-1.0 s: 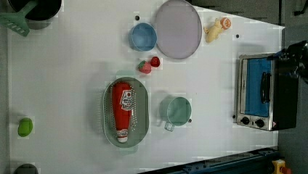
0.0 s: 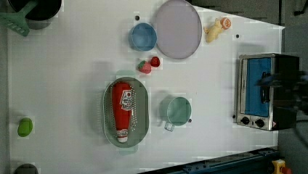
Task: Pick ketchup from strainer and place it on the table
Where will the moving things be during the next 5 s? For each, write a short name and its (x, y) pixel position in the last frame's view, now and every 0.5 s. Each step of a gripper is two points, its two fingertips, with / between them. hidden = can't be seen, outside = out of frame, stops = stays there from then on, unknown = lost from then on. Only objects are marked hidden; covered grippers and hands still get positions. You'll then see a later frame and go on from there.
red ketchup bottle: (122, 110) (122, 110) (122, 110) (122, 110) (121, 109) (120, 108) (120, 108) (131, 109) (159, 100) (204, 80) (248, 62)
black robot gripper: (254, 83)/(277, 84) (183, 107)/(207, 107) (146, 113)/(170, 114) (127, 118)/(148, 119) (117, 115)/(137, 116) (113, 107)/(132, 108) (111, 103)/(128, 104) (122, 102)/(138, 103) (151, 92)/(167, 93) (198, 72)/(213, 73) (243, 54)/(258, 56)

